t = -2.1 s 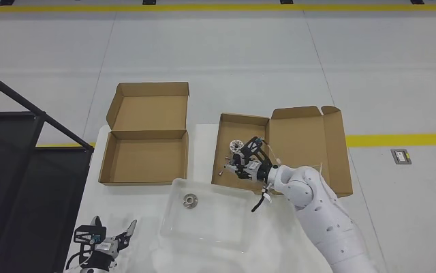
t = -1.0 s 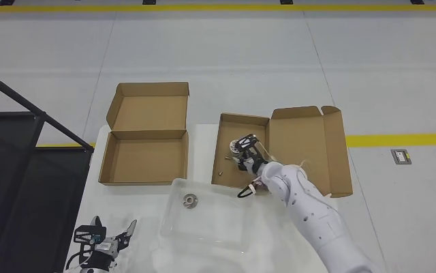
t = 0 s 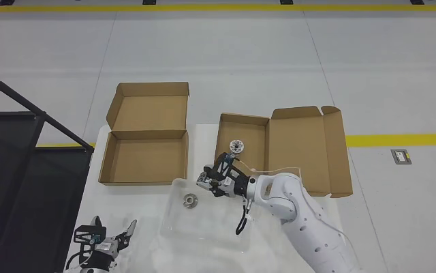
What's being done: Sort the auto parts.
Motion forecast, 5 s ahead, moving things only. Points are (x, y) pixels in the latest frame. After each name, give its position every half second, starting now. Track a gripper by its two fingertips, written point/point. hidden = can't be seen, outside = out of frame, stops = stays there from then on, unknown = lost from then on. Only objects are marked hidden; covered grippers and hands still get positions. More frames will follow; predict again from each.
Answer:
small metal elbow fitting: (202, 179) (176, 182) hidden hidden hidden hidden hidden hidden hidden hidden (175, 157)
robot's left gripper: (95, 218)/(139, 222) (95, 219)/(138, 223) (89, 224)/(133, 227) (92, 224)/(136, 227) (95, 224)/(139, 227) (96, 227)/(140, 230) (96, 228)/(140, 230) (95, 227)/(139, 229) (90, 224)/(135, 226) (91, 211)/(137, 222) (109, 194)/(152, 216)
robot's right gripper: (198, 183)/(204, 172) (175, 185)/(180, 173) (160, 174)/(166, 163) (159, 173)/(165, 163) (160, 177)/(167, 168) (169, 170)/(177, 162) (167, 172)/(179, 160) (162, 176)/(181, 154) (137, 176)/(159, 145) (140, 196)/(151, 152) (159, 201)/(172, 155)

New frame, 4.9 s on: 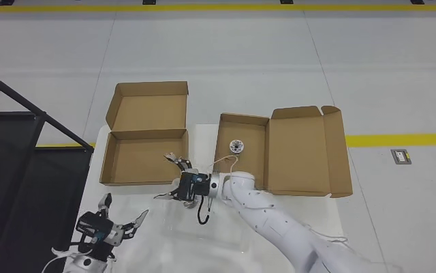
robot's left gripper: (106, 193)/(150, 213) (109, 195)/(152, 217) (127, 181)/(161, 212) (162, 176)/(182, 215) (164, 176)/(184, 215) (169, 175)/(183, 217) (187, 181)/(190, 224) (190, 182)/(194, 225) (190, 191)/(187, 231) (188, 189)/(187, 217) (189, 189)/(188, 211)
robot's right gripper: (156, 200)/(167, 153) (160, 201)/(172, 155) (177, 207)/(191, 158) (215, 232)/(232, 180) (219, 233)/(238, 181) stops

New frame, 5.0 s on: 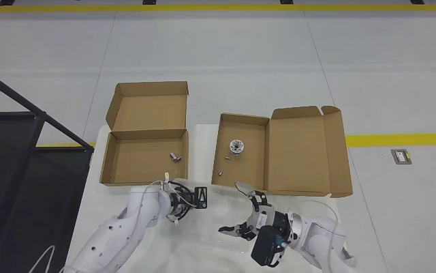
round metal flange hub: (190, 201) (190, 201) (190, 202) (191, 203) (192, 204) (192, 204) (178, 186) (148, 173) (137, 171) (124, 160) (129, 161)
robot's left gripper: (189, 189)/(188, 211) (190, 192)/(189, 208) (191, 194)/(191, 209) (194, 199)/(193, 209) (194, 199)/(193, 210) (195, 200)/(194, 209) (189, 190)/(190, 199) (141, 167)/(148, 174) (134, 169)/(142, 176) (115, 155)/(123, 159) (127, 154)/(133, 159)

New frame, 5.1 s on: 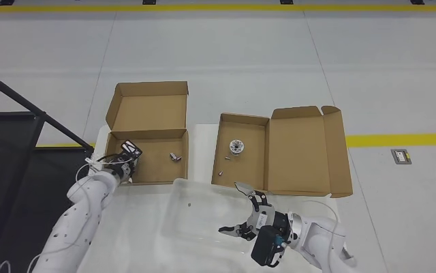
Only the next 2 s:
round metal flange hub: (131, 162) (139, 161) stops
robot's left gripper: (130, 153)/(136, 158) (137, 153)/(142, 159) (120, 136)/(148, 160) (92, 143)/(128, 168) (88, 155)/(119, 183)

